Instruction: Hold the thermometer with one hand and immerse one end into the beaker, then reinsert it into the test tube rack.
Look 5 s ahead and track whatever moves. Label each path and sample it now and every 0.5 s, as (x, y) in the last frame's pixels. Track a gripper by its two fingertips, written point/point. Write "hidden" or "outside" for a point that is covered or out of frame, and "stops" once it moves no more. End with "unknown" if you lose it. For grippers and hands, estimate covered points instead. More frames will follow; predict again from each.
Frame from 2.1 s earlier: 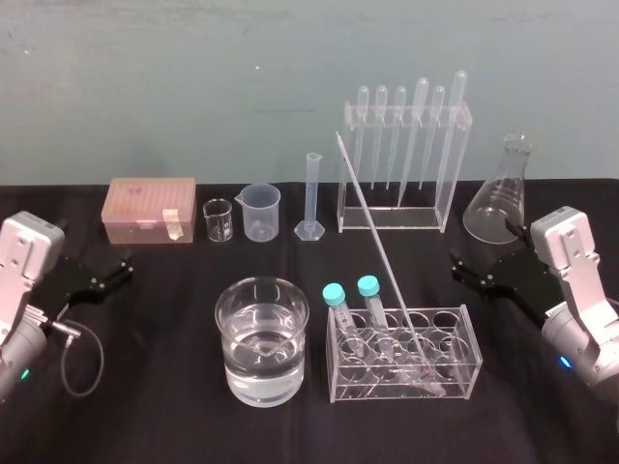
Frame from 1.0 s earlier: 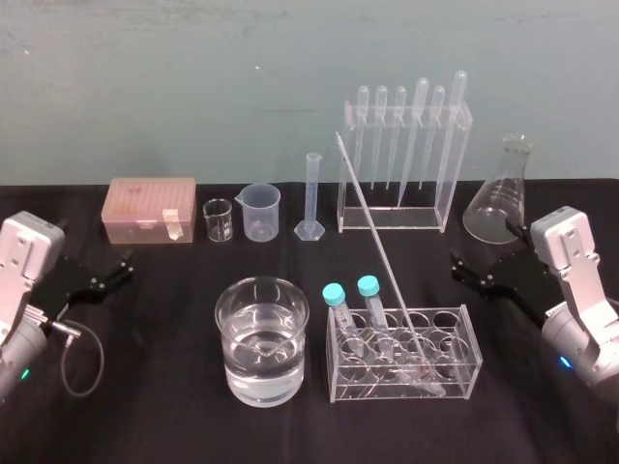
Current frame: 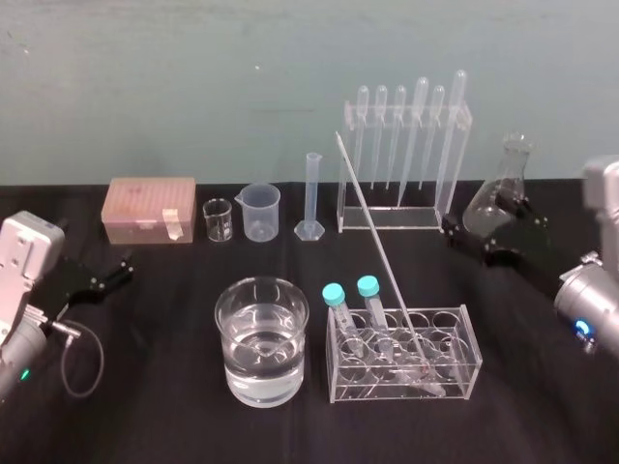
glass thermometer: (383, 254) (383, 254) (383, 254) (383, 254) (383, 254) (382, 255) (383, 248) (402, 205) (416, 136) (311, 122) (248, 140)
robot's right gripper: (437, 216)/(487, 195) (375, 192)/(410, 171) (319, 207)/(357, 178) (309, 206)/(348, 177) (316, 200)/(341, 181) (328, 193)/(336, 188) (333, 192)/(336, 190) (370, 148)/(374, 145) (422, 27)/(425, 25) outside (185, 78)/(187, 74)

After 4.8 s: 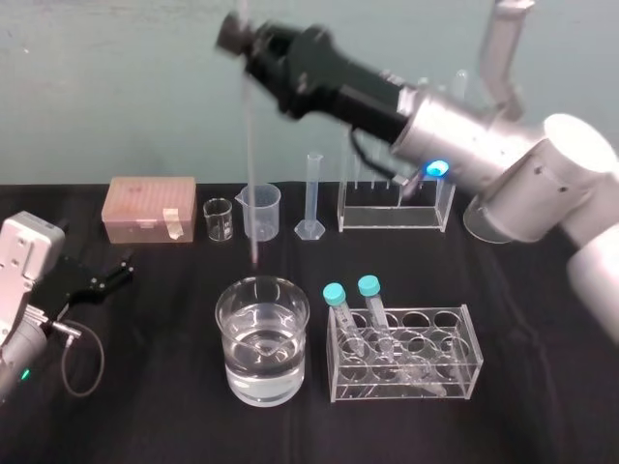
glass thermometer: (248, 114) (248, 180) (248, 245) (249, 258) stops
robot's right gripper: (207, 31)/(210, 28) (183, 150)/(185, 146) (202, 199)/(205, 195) (205, 204)/(207, 200) (209, 201)/(211, 198) stops

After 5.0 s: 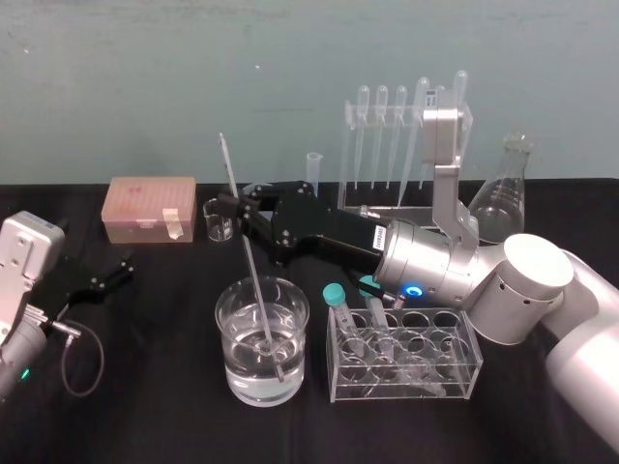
glass thermometer: (251, 257) (251, 256) (251, 255) (249, 256) (248, 255) (248, 255) (248, 254) (249, 254) (251, 230) (297, 112) (396, 103)
robot's right gripper: (208, 200)/(210, 196) (209, 198)/(212, 194) (209, 198)/(211, 194) (206, 198)/(209, 195) (206, 198)/(209, 194) (207, 197)/(209, 193) (206, 197)/(209, 193) (207, 197)/(209, 193) (210, 169)/(212, 165) outside (388, 36)/(391, 33)

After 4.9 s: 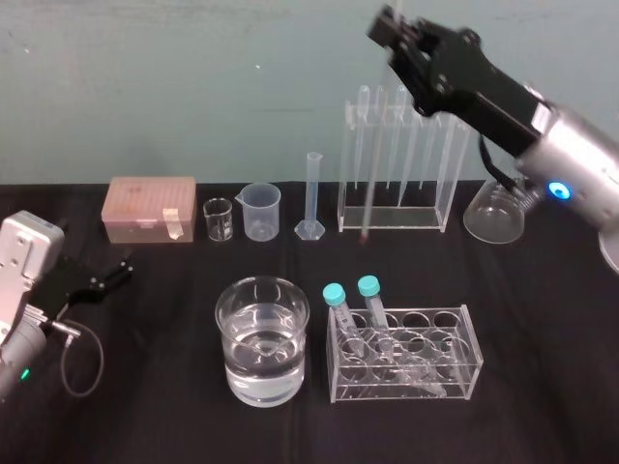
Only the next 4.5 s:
glass thermometer: (384, 94) (446, 142) (435, 183) (422, 209) (410, 229) (405, 237) (401, 242) (390, 248) (385, 250) (385, 250)
robot's right gripper: (367, 21)/(370, 18) (431, 75)/(435, 73) (420, 117)/(423, 115) (399, 146)/(402, 143) (383, 166)/(386, 163) (374, 183)/(377, 180) (368, 184)/(378, 174) (357, 190)/(385, 165) (404, 143)/(450, 120) (439, 228)/(489, 213)

